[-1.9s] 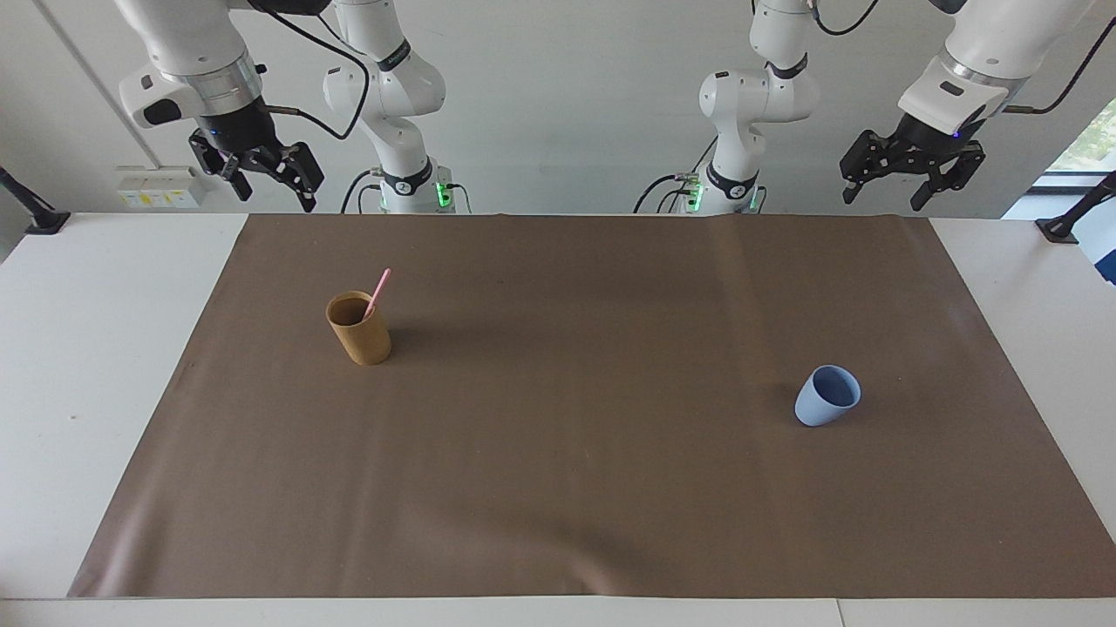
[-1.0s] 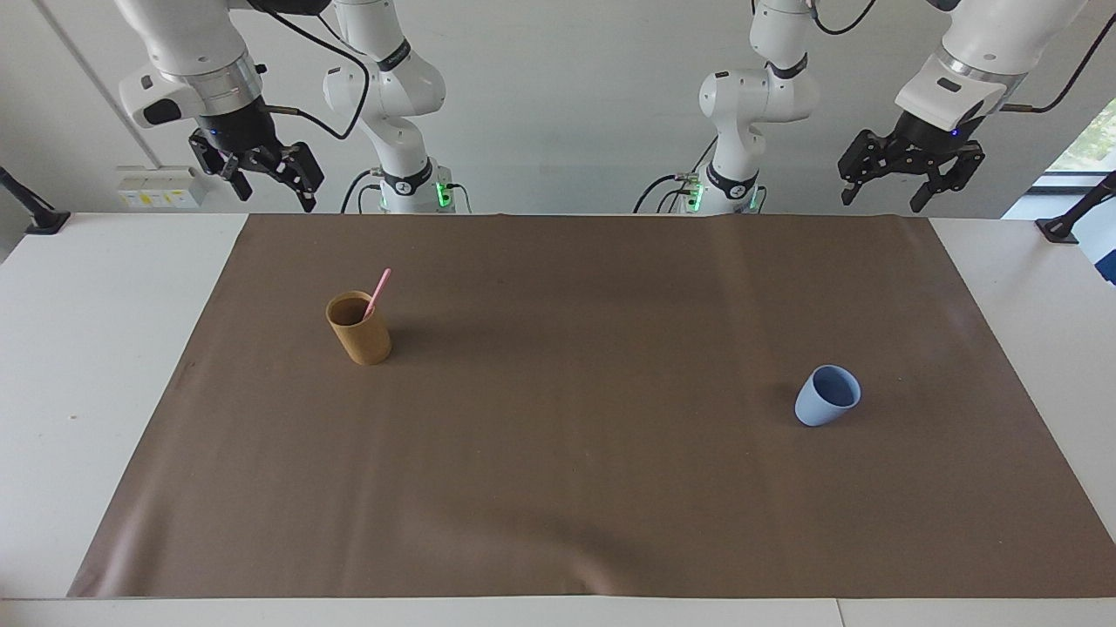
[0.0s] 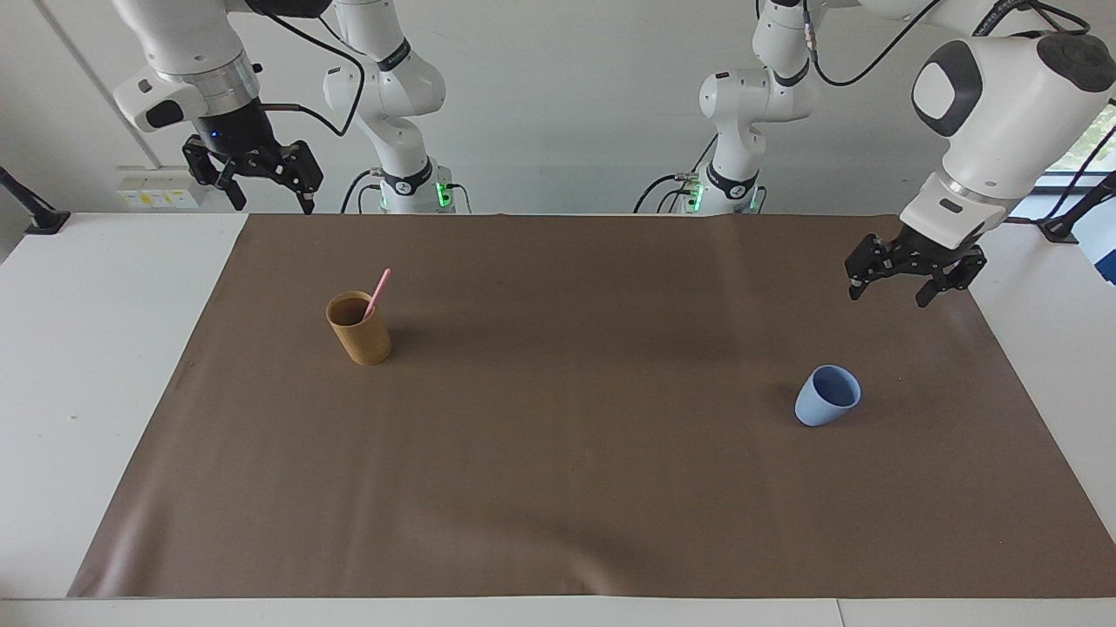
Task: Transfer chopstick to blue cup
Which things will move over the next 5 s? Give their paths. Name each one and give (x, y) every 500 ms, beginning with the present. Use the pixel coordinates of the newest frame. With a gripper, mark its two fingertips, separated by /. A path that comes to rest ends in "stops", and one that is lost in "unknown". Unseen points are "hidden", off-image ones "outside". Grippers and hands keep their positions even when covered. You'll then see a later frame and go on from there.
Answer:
blue cup: (827, 395) (827, 395) (826, 395) (824, 393) (811, 381) (685, 355) (591, 326) (561, 313) stops
robot's left gripper: (859, 298)/(921, 304) (850, 351)/(906, 357) (833, 386)/(886, 392) (843, 393)/(864, 396) (836, 384)/(839, 384) (705, 358)/(707, 358) (610, 325)/(612, 326) (581, 313)/(584, 314) (565, 310)/(602, 315) (638, 287)/(689, 293) (776, 268)/(832, 278)
robot's right gripper: (244, 206)/(308, 210) (251, 208)/(314, 210) (255, 209)/(318, 207) (256, 209)/(319, 207) (258, 211)/(320, 209) (262, 221)/(325, 218) (284, 256)/(340, 228) (323, 289)/(359, 248) (351, 312)/(377, 271) (373, 308)/(396, 269) (383, 294)/(390, 281)

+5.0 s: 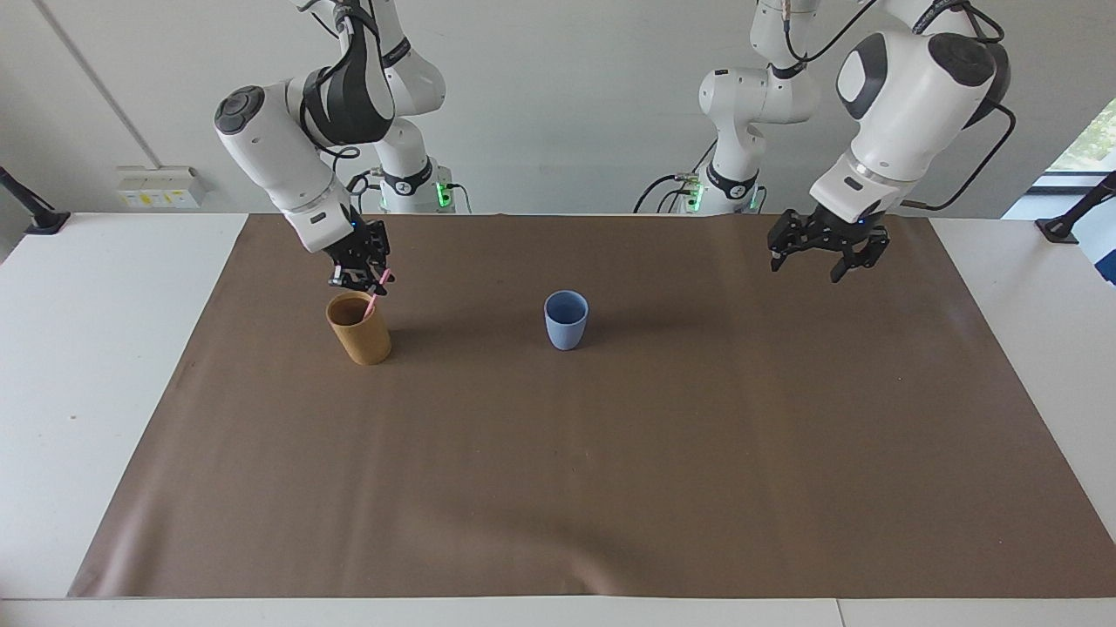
pink chopstick: (373, 300) (370, 300) (364, 298) (357, 272) (372, 246) (436, 237) (515, 251) (560, 272) (568, 289) (564, 311) (567, 326)
brown wooden cup: (359, 327) (368, 303) stops
robot's left gripper: (776, 268)/(832, 278) (828, 228)/(891, 236) (839, 218)/(904, 225) stops
robot's right gripper: (383, 294)/(390, 281) (384, 290)/(386, 286) (376, 288)/(378, 285) (364, 266)/(367, 262) (376, 228)/(379, 225) (442, 226)/(446, 222) (512, 248)/(515, 244) (561, 257)/(565, 253) (575, 282)/(578, 279) (563, 292)/(577, 279) (543, 296)/(585, 261)

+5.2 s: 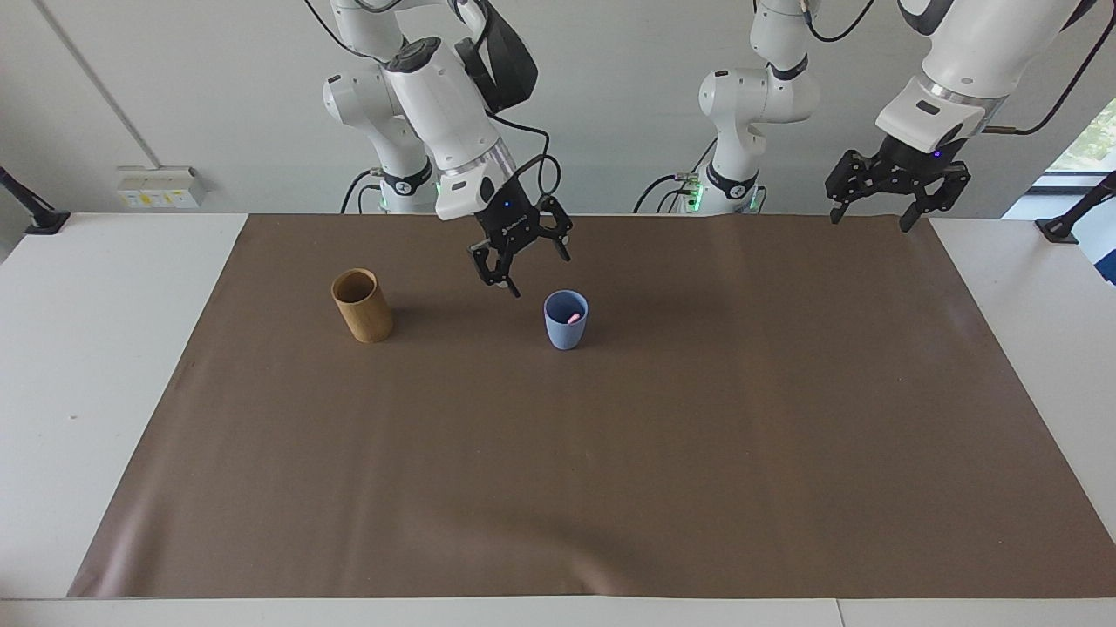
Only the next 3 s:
robot's left gripper: (839, 219)/(904, 226) (839, 219)/(904, 226) (839, 219)/(904, 226) (839, 219)/(904, 226) (847, 220)/(911, 226) (877, 221)/(940, 223) (874, 221)/(938, 224)
robot's right gripper: (521, 293)/(566, 260) (410, 261)/(468, 241) (341, 221)/(405, 223) (257, 197)/(318, 207) (262, 204)/(321, 216) stops

